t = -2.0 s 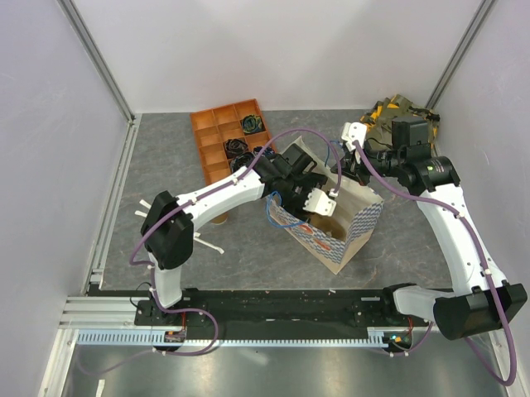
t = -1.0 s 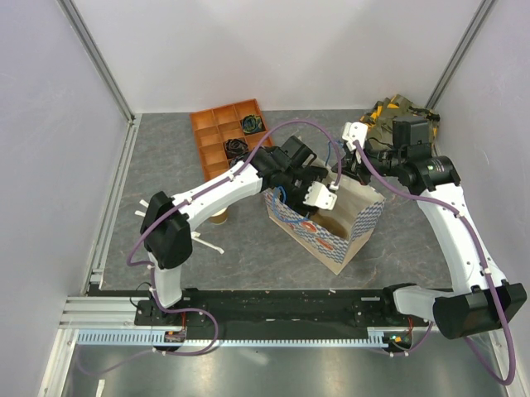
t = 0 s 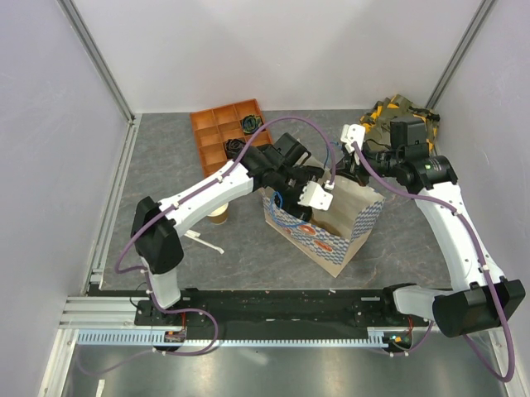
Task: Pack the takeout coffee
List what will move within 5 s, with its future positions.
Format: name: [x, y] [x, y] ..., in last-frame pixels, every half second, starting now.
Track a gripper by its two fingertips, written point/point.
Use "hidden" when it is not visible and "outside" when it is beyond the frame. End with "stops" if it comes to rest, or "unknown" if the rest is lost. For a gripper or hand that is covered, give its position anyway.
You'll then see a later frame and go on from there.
robot's left gripper: [308, 186]/[297, 213] [307, 186]/[295, 214] [307, 184]/[295, 212] [306, 183]/[293, 211] [305, 179]/[292, 208] [304, 176]/[291, 205] [306, 167]/[294, 197] [309, 159]/[298, 190] [311, 142]/[304, 175] [305, 120]/[304, 154] [298, 113]/[300, 147]

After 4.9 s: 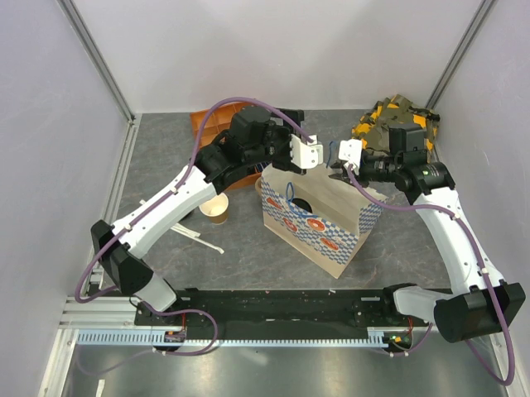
white wrapped straw: [183, 232] [183, 232] [183, 232] [183, 232] [183, 232] [183, 232] [183, 232] [183, 232] [183, 232] [216, 177] [256, 131]
robot's left gripper: [299, 114]/[301, 148] [289, 103]/[294, 137] [271, 89]/[284, 122] [210, 87]/[235, 110] [165, 159]/[189, 172] [193, 242]/[191, 261] [210, 251]/[204, 265] [216, 243]/[212, 253] [212, 251]/[212, 253] [223, 231]/[223, 231] [249, 94]/[249, 94]
robot's right gripper: [330, 175]/[331, 167] [328, 184]/[334, 153] [332, 182]/[342, 150] [341, 183]/[358, 153] [365, 157]/[395, 129] [368, 145]/[402, 126] [369, 146]/[403, 127] [370, 149]/[403, 130] [368, 151]/[400, 131] [368, 151]/[400, 131] [363, 145]/[395, 127]

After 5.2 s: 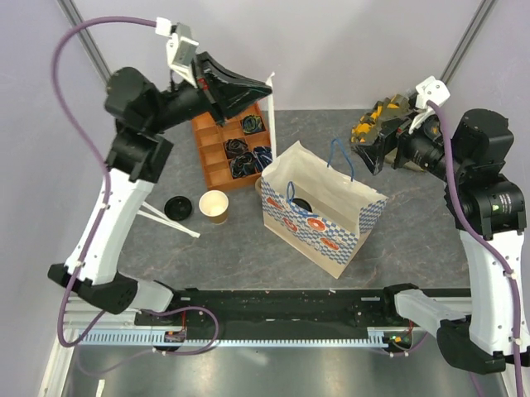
white wrapped straw: [272, 117] [300, 140] [312, 143] [302, 150] [317, 154] [324, 153] [326, 156] [328, 159] [332, 160] [337, 183] [338, 206]
robot's left gripper: [270, 86]/[270, 86] [301, 108]/[301, 108] [311, 114]/[311, 114] [296, 118]/[296, 118] [320, 124]/[320, 124] [326, 124]/[326, 124] [329, 126]/[329, 126] [330, 127]/[330, 127] [322, 121]/[323, 143] [259, 107]/[269, 127] [250, 115]/[261, 136]
robot's right gripper: [354, 143]/[383, 122] [347, 127]/[361, 111] [343, 114]/[353, 101] [344, 118]/[353, 105] [338, 112]/[345, 100] [332, 117]/[338, 105] [326, 119]/[329, 110] [324, 116]/[325, 114] [326, 122]/[326, 122] [323, 150]/[323, 150] [316, 187]/[316, 187]

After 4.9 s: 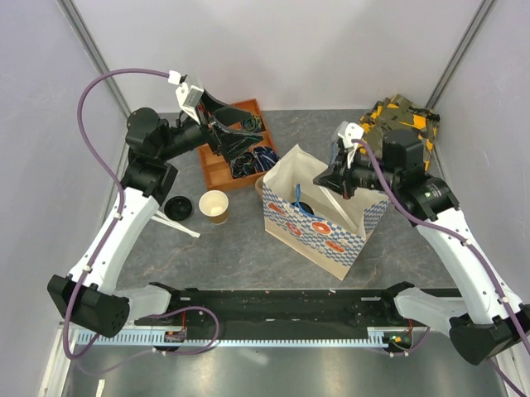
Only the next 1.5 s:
robot's left gripper: [251, 113]/[262, 135] [246, 118]/[259, 139] [233, 125]/[250, 142] [198, 106]/[219, 110]
robot's right gripper: [315, 179]/[315, 179] [315, 197]/[318, 192] [308, 181]/[321, 159] [313, 112]/[340, 91]

